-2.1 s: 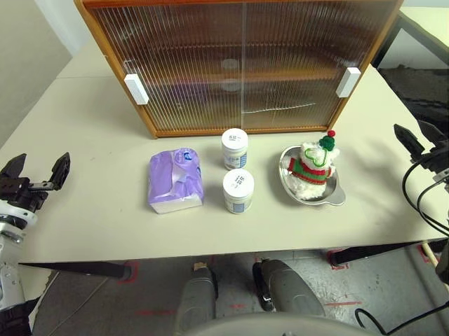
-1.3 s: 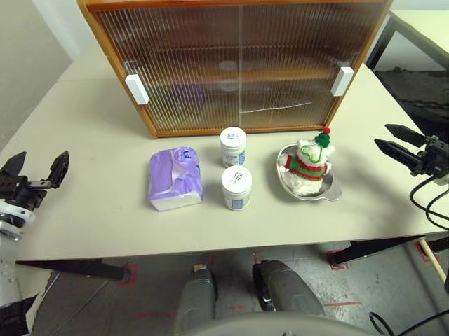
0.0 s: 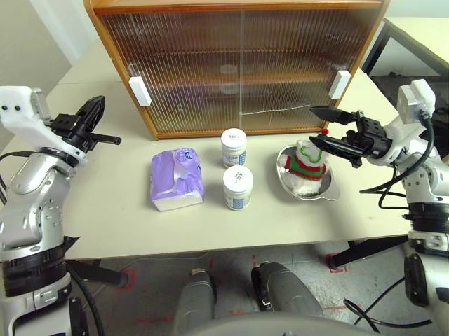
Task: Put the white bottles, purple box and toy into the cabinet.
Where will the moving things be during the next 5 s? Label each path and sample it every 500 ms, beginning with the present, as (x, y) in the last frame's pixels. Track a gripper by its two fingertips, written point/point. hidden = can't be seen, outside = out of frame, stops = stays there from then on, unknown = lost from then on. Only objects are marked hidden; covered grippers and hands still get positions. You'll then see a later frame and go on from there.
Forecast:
ribbed glass sliding door: (182, 74) (182, 76) (177, 78) (179, 78) (206, 77) (235, 75) (264, 74) (268, 74) (276, 75) (284, 76) (285, 76)
purple tissue pack: (177, 179) (177, 180) (174, 182) (174, 182) (173, 183) (172, 186) (171, 188) (174, 187) (179, 185) (184, 180) (181, 176)
white bottle: (234, 149) (234, 150) (230, 151) (229, 151) (228, 152) (226, 152) (223, 153) (226, 152) (233, 152) (239, 151) (239, 152)
left gripper: (101, 96)/(105, 98) (112, 90)/(116, 92) (119, 90)/(123, 92) (128, 91)/(132, 94) (156, 91)/(160, 94) (184, 89)/(188, 93) (210, 88)/(214, 92) (181, 111)/(185, 116) (154, 152)/(156, 155) (160, 166)/(162, 168) (162, 161)/(164, 163)
right gripper: (309, 137)/(309, 108) (300, 136)/(304, 107) (300, 136)/(305, 107) (301, 136)/(307, 106) (303, 138)/(308, 107) (307, 140)/(314, 109) (312, 141)/(320, 109) (309, 141)/(317, 109) (305, 141)/(312, 110) (304, 143)/(311, 113) (304, 146)/(311, 116)

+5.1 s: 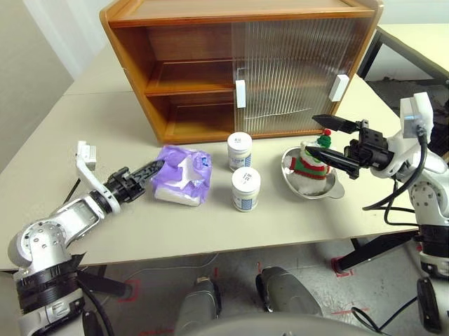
purple tissue pack: (181, 176) (182, 123) (184, 88) (186, 74) (184, 68) (184, 63) (187, 68) (189, 69) (192, 65) (194, 62) (196, 62)
left gripper: (163, 160)/(165, 162) (162, 107)/(164, 111) (161, 69)/(164, 73) (161, 58)/(165, 60) (158, 52)/(163, 53) (158, 47)/(164, 46) (163, 51)/(177, 45) (162, 68)/(186, 64) (181, 68)/(193, 67) (196, 62)/(201, 62) (196, 69)/(201, 69)

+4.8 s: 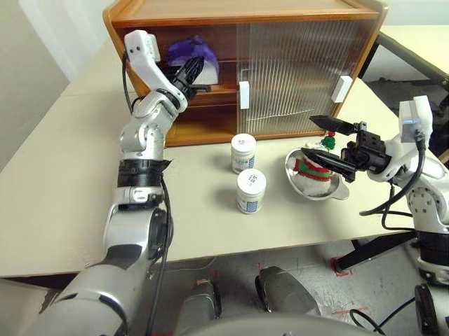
ribbed glass sliding door: (288, 78) (294, 80) (296, 79) (293, 78) (291, 76) (282, 76) (277, 76) (274, 76) (277, 76) stops
purple tissue pack: (193, 62) (201, 63) (202, 63) (198, 61) (194, 60) (187, 63) (181, 65) (179, 66) (181, 65) stops
white bottle: (243, 153) (247, 153) (249, 153) (247, 154) (245, 154) (239, 154) (232, 153) (209, 143) (203, 125) (196, 119) (194, 116)
left gripper: (199, 57)/(204, 57) (191, 87)/(195, 87) (194, 120)/(210, 123) (207, 138)/(223, 150) (220, 157)/(236, 178) (234, 152)/(247, 171) (232, 151)/(245, 166) (208, 141)/(223, 153) (200, 126)/(216, 134) (188, 121)/(208, 127) (186, 118)/(206, 123)

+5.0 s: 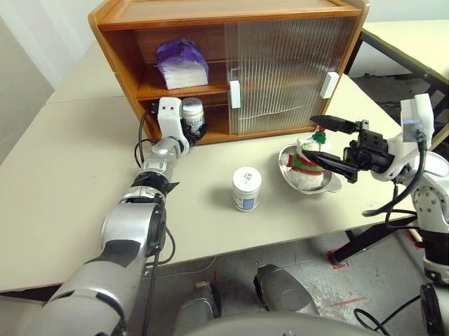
ribbed glass sliding door: (278, 76) (278, 76) (278, 76) (281, 76) (288, 77) (290, 77) (286, 76) (283, 75) (281, 74) (280, 74) (276, 74)
purple tissue pack: (182, 64) (183, 65) (183, 65) (187, 64) (194, 63) (196, 62) (192, 62) (190, 63) (186, 64) (185, 64) (180, 64)
white bottle: (194, 116) (193, 116) (196, 117) (199, 116) (205, 115) (206, 115) (214, 113) (218, 110) (216, 110) stops
left gripper: (186, 118)/(206, 123) (184, 119)/(207, 123) (185, 121)/(210, 126) (185, 124)/(205, 128) (188, 124)/(197, 127) (192, 125)/(197, 127) (203, 119)/(207, 121) (212, 117)/(216, 119) (215, 119)/(219, 120) (208, 118)/(213, 120) (207, 118)/(211, 121)
right gripper: (301, 150)/(309, 118) (299, 148)/(308, 116) (297, 144)/(306, 113) (293, 145)/(302, 114) (290, 146)/(299, 116) (290, 147)/(298, 116) (290, 146)/(298, 116) (290, 146)/(298, 116) (290, 148)/(299, 117) (293, 149)/(301, 118) (297, 149)/(306, 118)

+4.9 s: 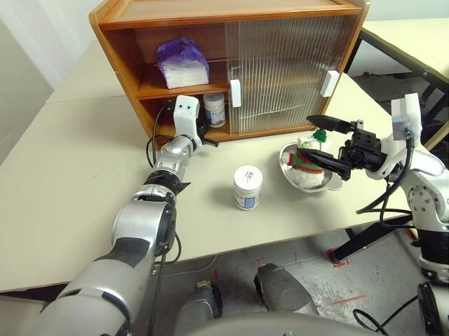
ribbed glass sliding door: (278, 74) (267, 74) (267, 74) (279, 75) (281, 75) (281, 75) (280, 75) (287, 75) (291, 75) (288, 75) (285, 74)
purple tissue pack: (183, 64) (170, 66) (170, 66) (184, 64) (186, 64) (186, 64) (184, 64) (192, 63) (196, 62) (193, 62) (190, 62)
white bottle: (215, 110) (206, 111) (206, 111) (217, 110) (218, 110) (218, 110) (217, 110) (222, 109) (225, 108) (223, 108) (220, 108)
white bottle: (248, 188) (240, 188) (240, 188) (248, 189) (249, 189) (243, 183) (229, 168) (206, 136) (192, 115) stops
left gripper: (206, 118)/(210, 120) (212, 119)/(216, 121) (191, 160)/(201, 173) (227, 190)/(232, 222) (242, 187)/(247, 218) (244, 181)/(252, 208) (231, 169)/(243, 186) (204, 139)/(220, 149) (188, 119)/(206, 125) stops
right gripper: (297, 149)/(306, 118) (297, 150)/(307, 118) (300, 151)/(308, 119) (295, 158)/(300, 123) (294, 157)/(299, 124) (293, 155)/(298, 124) (291, 151)/(299, 124) (289, 153)/(296, 125) stops

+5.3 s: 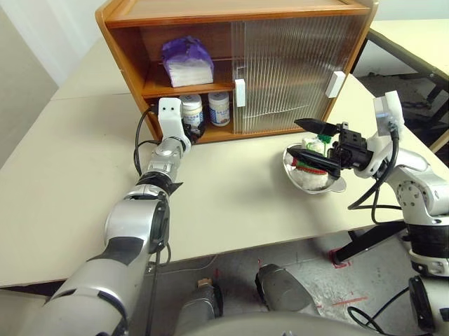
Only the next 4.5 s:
ribbed glass sliding door: (283, 74) (286, 69) (288, 67) (288, 67) (288, 67) (288, 67) (286, 67) (295, 69) (301, 69) (304, 70)
purple tissue pack: (188, 62) (189, 56) (189, 54) (189, 54) (189, 54) (188, 54) (187, 54) (196, 53) (204, 53) (208, 53)
white bottle: (219, 108) (221, 104) (222, 103) (222, 103) (222, 103) (221, 103) (220, 103) (227, 102) (232, 102) (236, 102)
white bottle: (192, 112) (193, 110) (194, 108) (195, 107) (196, 106) (196, 107) (194, 108) (200, 107) (205, 107) (209, 107)
left gripper: (184, 116)/(205, 121) (186, 114)/(206, 119) (186, 113)/(207, 118) (187, 112)/(208, 117) (188, 111)/(209, 116) (187, 111)/(209, 116) (182, 111)/(210, 115) (176, 122)/(205, 128) (196, 119)/(217, 125) (252, 96)/(256, 98)

